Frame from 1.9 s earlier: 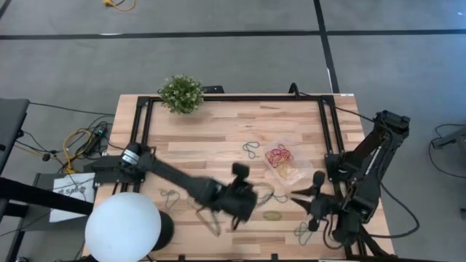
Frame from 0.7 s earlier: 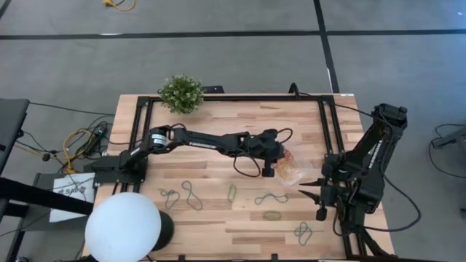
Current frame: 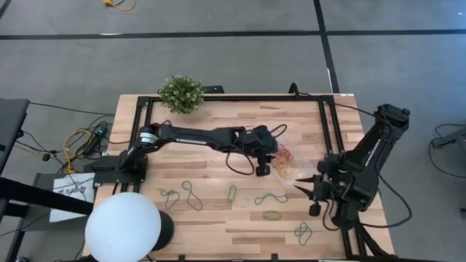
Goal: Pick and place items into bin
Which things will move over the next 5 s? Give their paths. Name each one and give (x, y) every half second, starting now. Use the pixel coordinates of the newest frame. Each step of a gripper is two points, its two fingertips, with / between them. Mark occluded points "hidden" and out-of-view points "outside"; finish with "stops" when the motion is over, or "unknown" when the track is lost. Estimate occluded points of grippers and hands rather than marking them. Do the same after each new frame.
robot's left gripper: (275, 152)/(275, 157) (248, 135)/(249, 141) (242, 147)/(243, 153) (237, 155)/(239, 161) (235, 158)/(236, 164) (231, 160)/(233, 166) stops
robot's right gripper: (295, 185)/(296, 180) (280, 201)/(280, 196) (270, 197)/(269, 192) (266, 195)/(265, 191) (272, 190)/(272, 190) (273, 195)/(273, 191) (273, 195)/(272, 188) (275, 193)/(275, 193) (299, 159)/(299, 159) (294, 166)/(294, 166) (295, 170)/(295, 166)

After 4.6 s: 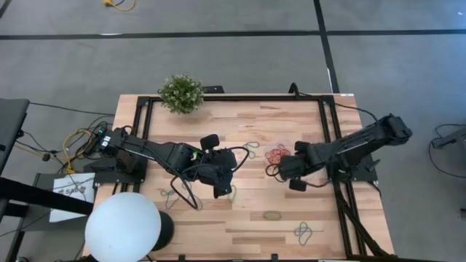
robot's left gripper: (230, 159)/(232, 165) (230, 160)/(232, 165) (230, 155)/(231, 161) (225, 134)/(226, 140) (222, 119)/(223, 124) (220, 114)/(221, 119) (220, 115)/(220, 120) (217, 115)/(217, 121) (220, 126)/(220, 132) (217, 133)/(218, 139) (212, 136)/(213, 141)
robot's right gripper: (294, 168)/(294, 167) (295, 170)/(296, 166) (285, 166)/(284, 160) (264, 148)/(263, 141) (252, 142)/(252, 136) (247, 146)/(247, 141) (251, 144)/(251, 143) (281, 132)/(281, 132) (294, 155)/(294, 155) (295, 170)/(295, 169) (295, 169)/(295, 164)

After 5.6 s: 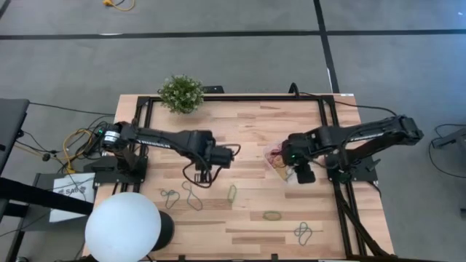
dark green rubber band: (192, 196) (192, 196) (192, 196) (192, 196) (193, 197) (230, 171) (276, 152) (295, 155) (295, 164) (294, 168) (295, 169)
robot's left gripper: (207, 156)/(207, 161) (193, 175)/(192, 180) (192, 184)/(191, 188) (188, 179)/(188, 183) (189, 182)/(189, 183) (221, 164)/(221, 164) (272, 146)/(272, 146) (293, 151)/(293, 151) (291, 159)/(291, 159) (292, 160)/(292, 165) (288, 165)/(288, 170)
robot's right gripper: (293, 169)/(291, 161) (297, 180)/(295, 173) (292, 182)/(290, 175) (292, 182)/(290, 175) (292, 182)/(289, 174) (303, 180)/(300, 173) (312, 155)/(311, 149) (316, 137)/(316, 131) (310, 141)/(311, 135) stops

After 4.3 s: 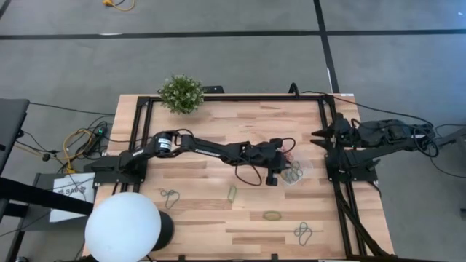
dark green rubber band: (170, 197) (170, 197) (170, 197) (170, 197) (170, 197) (170, 197) (170, 197) (170, 197) hidden (286, 168) (292, 172)
robot's left gripper: (291, 163)/(291, 166) (294, 162)/(293, 167) (256, 157)/(257, 161) (208, 160)/(209, 164) (182, 184)/(182, 188) (171, 193)/(172, 197) (172, 192)/(173, 196) (182, 195)/(182, 195) (255, 169)/(255, 169) (289, 163)/(289, 163) (292, 170)/(292, 170)

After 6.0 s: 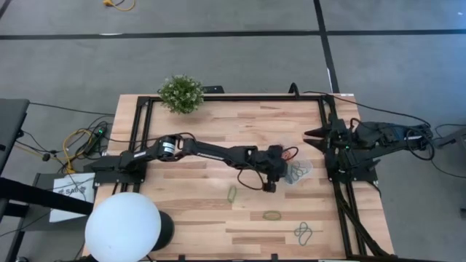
dark green rubber band: (303, 233) (303, 233) (303, 233) (303, 233) (303, 233) (303, 233) (303, 233) (305, 231) (305, 195) (300, 167) (296, 169)
robot's left gripper: (287, 171)/(286, 176) (279, 171)/(278, 176) (234, 137)/(235, 143) (218, 140)/(220, 146) (217, 147)/(220, 153) (217, 140)/(220, 145) (217, 133)/(220, 138) (218, 135)/(221, 140) (218, 136)/(221, 141) (218, 137)/(221, 143) (217, 144)/(221, 150)
robot's right gripper: (303, 140)/(304, 134) (303, 139)/(304, 133) (294, 165)/(292, 159) (315, 213)/(312, 207) (307, 228)/(305, 222) (303, 233)/(303, 227) (304, 230)/(304, 226) (304, 229)/(304, 229) (300, 189)/(300, 189) (299, 156)/(299, 156) (307, 167)/(307, 166)

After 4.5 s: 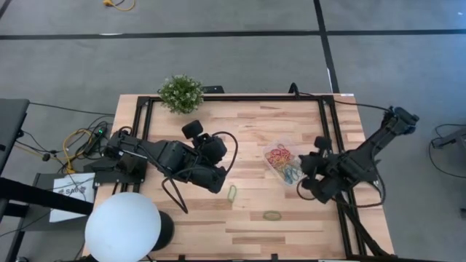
light green rubber band: (232, 194) (232, 194) (232, 194) (232, 194) hidden (232, 194) (232, 194) (235, 191) (256, 165) (276, 153) hidden
robot's left gripper: (218, 137)/(221, 143) (217, 144)/(221, 150) (217, 144)/(221, 149) (215, 148)/(218, 153) (239, 186)/(240, 192) (230, 180)/(232, 185) (234, 182)/(235, 186) (232, 182)/(233, 185) (261, 163)/(261, 163) (281, 146)/(281, 146) (285, 148)/(285, 149)
robot's right gripper: (299, 156)/(299, 156) (307, 167)/(307, 166) (304, 162)/(304, 158) (305, 181)/(304, 177) (304, 189)/(302, 184) (302, 190)/(301, 185) (302, 190)/(301, 185) (302, 190)/(301, 185) (301, 186)/(300, 181) stops

